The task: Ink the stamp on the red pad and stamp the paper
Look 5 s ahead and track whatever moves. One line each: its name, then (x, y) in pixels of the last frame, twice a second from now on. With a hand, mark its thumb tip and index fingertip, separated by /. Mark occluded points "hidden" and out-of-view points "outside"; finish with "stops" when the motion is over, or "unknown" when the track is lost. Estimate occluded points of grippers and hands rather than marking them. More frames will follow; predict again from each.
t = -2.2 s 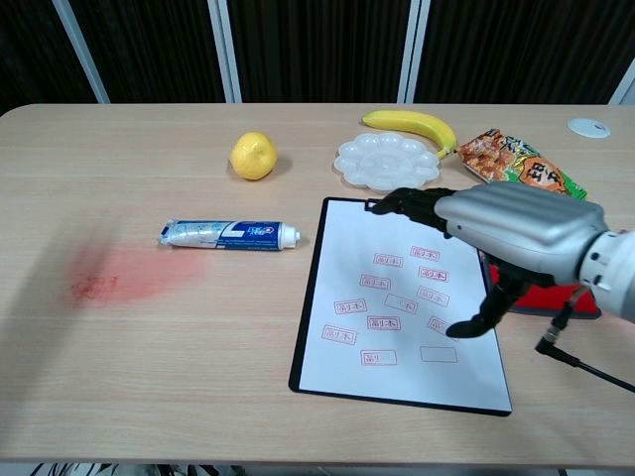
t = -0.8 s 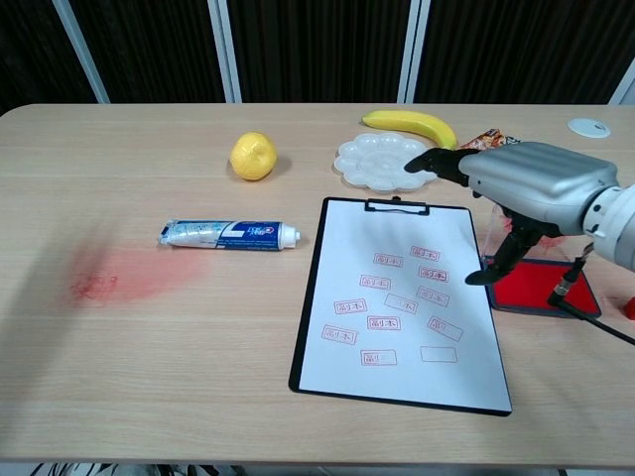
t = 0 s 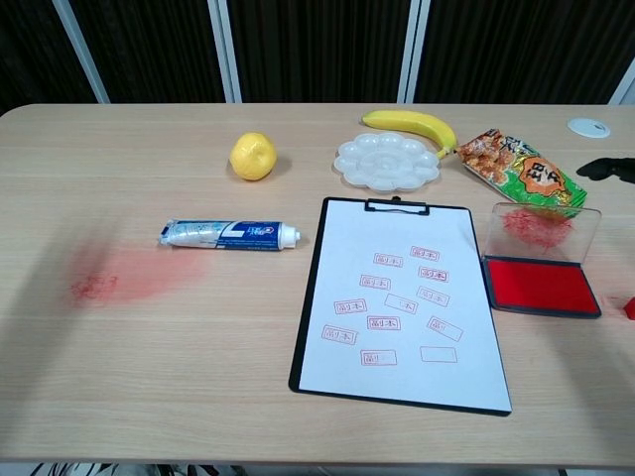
white and red stamp: (633, 300) (633, 300) (633, 300) (633, 300) (633, 300) (633, 299) (633, 297) (633, 297) (633, 295) (621, 280) (593, 271)
five-fingered robot hand: (633, 278)/(578, 172) (633, 306)/(602, 228) (633, 310)/(619, 259) outside outside outside outside outside (633, 288)/(633, 274) (620, 277)/(618, 262) (592, 271)/(588, 254)

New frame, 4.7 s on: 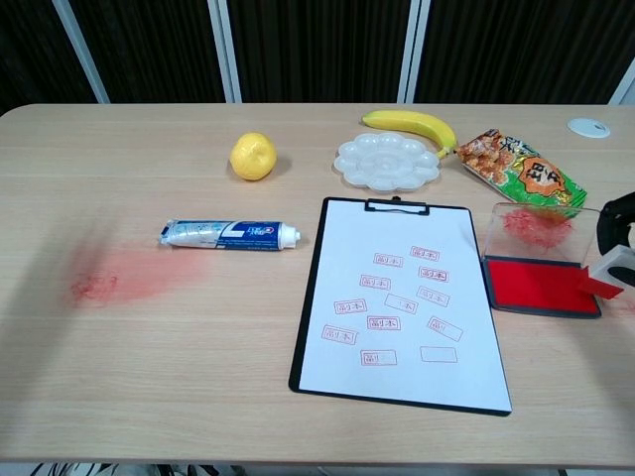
white and red stamp: (611, 272) (581, 271) (528, 262) (517, 264) (517, 265) (521, 259) (530, 262) (533, 262) (495, 239) (413, 240) (358, 242)
five-fingered robot hand: (610, 271)/(607, 255) (579, 271)/(574, 253) (525, 262)/(519, 245) (511, 266)/(506, 249) (510, 267)/(505, 251) (514, 260)/(510, 244) (523, 264)/(519, 248) (525, 264)/(522, 248) (488, 240)/(484, 223) (405, 240)/(402, 222) (349, 242)/(347, 224)

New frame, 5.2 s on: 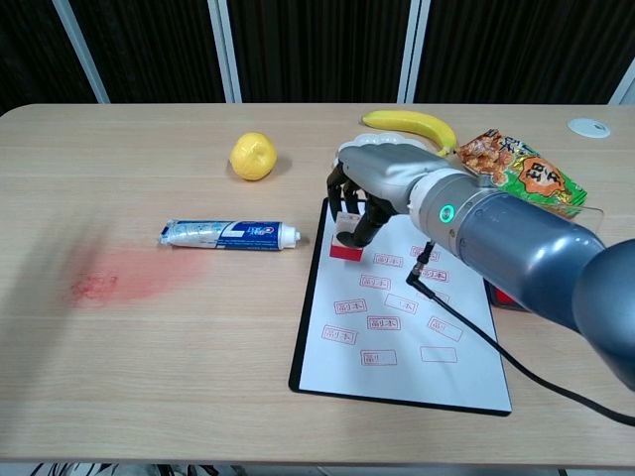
white and red stamp: (347, 237) (350, 251) (349, 246) (353, 247) stops
five-fingered robot hand: (338, 236)/(336, 219) (340, 251)/(338, 233) (339, 246)/(337, 229) (343, 247)/(341, 230) (343, 250)/(342, 232) (344, 252)/(343, 233) stops

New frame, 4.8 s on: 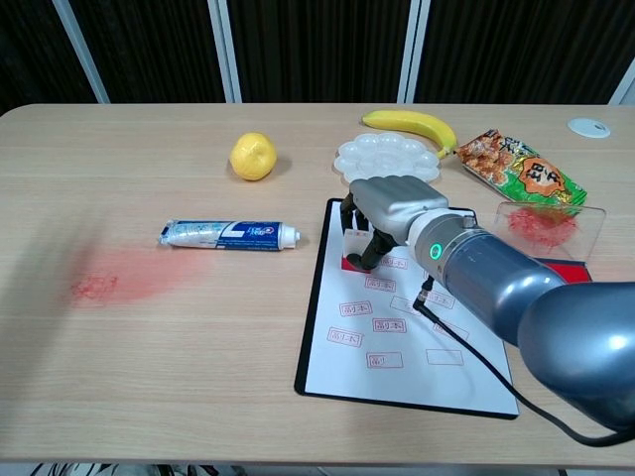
white and red stamp: (357, 252) (357, 244) (411, 188) (500, 173) (617, 225) (633, 268) (633, 282) (633, 291) (633, 294) (633, 295) hidden
five-fingered robot hand: (348, 257)/(346, 235) (347, 248)/(345, 225) (401, 191)/(399, 170) (489, 177)/(487, 156) (609, 229)/(607, 210) (632, 271)/(630, 253) (633, 282)/(633, 266) outside outside outside outside

